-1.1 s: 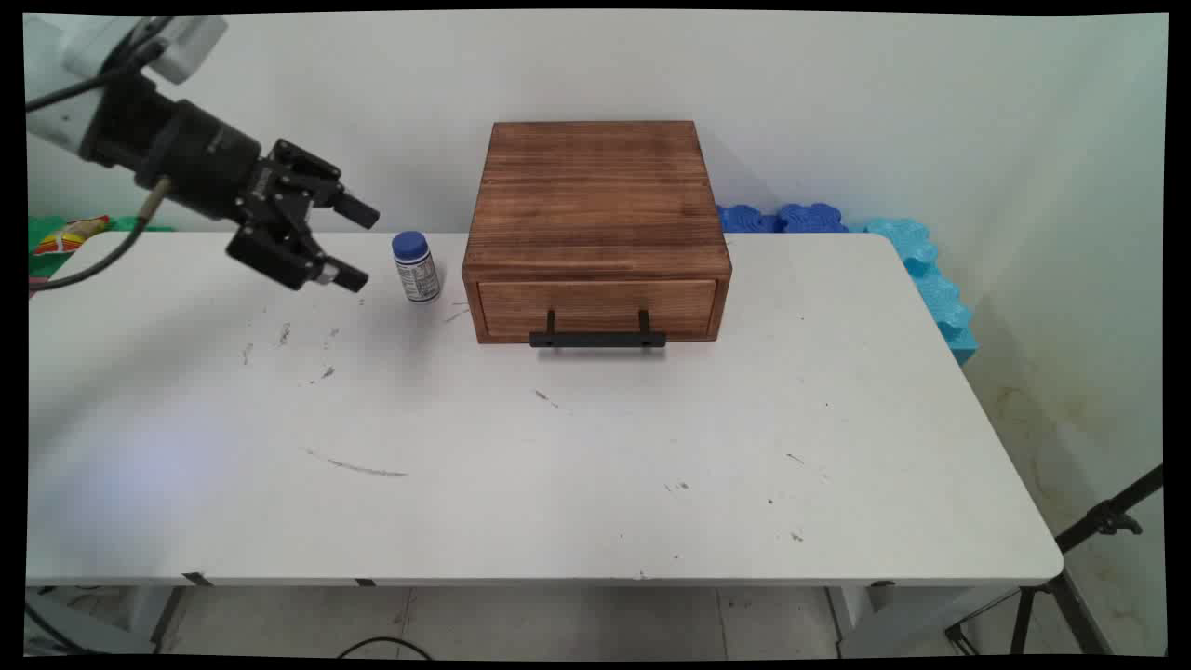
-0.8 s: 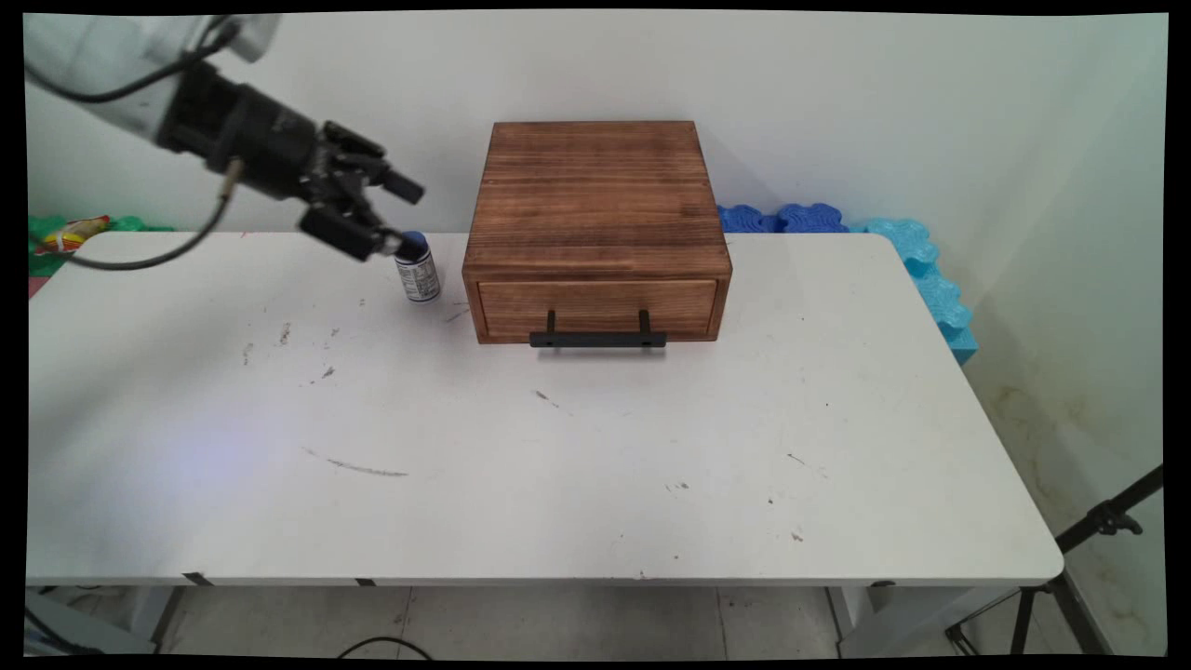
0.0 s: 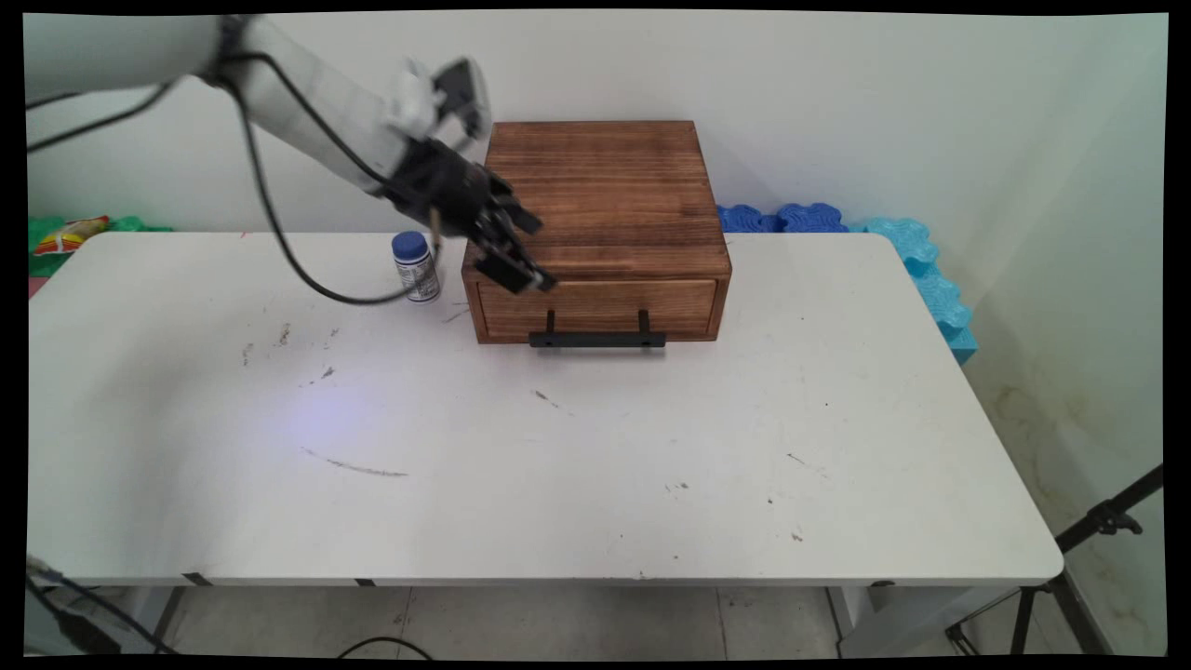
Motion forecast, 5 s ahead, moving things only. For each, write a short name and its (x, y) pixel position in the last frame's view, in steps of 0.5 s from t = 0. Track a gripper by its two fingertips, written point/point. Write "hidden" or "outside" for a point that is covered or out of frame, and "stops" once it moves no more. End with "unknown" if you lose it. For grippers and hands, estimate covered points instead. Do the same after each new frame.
wooden drawer with black handle: (597, 257) (597, 257) (597, 257) (597, 257) (597, 260) (598, 268) (600, 288) (601, 317) (603, 347) (605, 373) (607, 387)
blue rectangular packet: hidden hidden hidden hidden hidden hidden hidden (586, 313) (586, 345) (585, 373) (583, 387)
yellow and green snack packet: hidden hidden hidden hidden hidden hidden hidden (644, 298) (646, 326) (648, 350) (649, 363)
black robot gripper: (538, 227)/(553, 283) (569, 271)/(582, 330) (588, 307)/(595, 369) (590, 322)/(594, 382) (594, 336)/(600, 397) (598, 351)/(607, 415) (594, 380)/(605, 448) (589, 417)/(600, 489) (586, 456)/(597, 534) (587, 494)/(598, 578) (594, 514)/(605, 601)

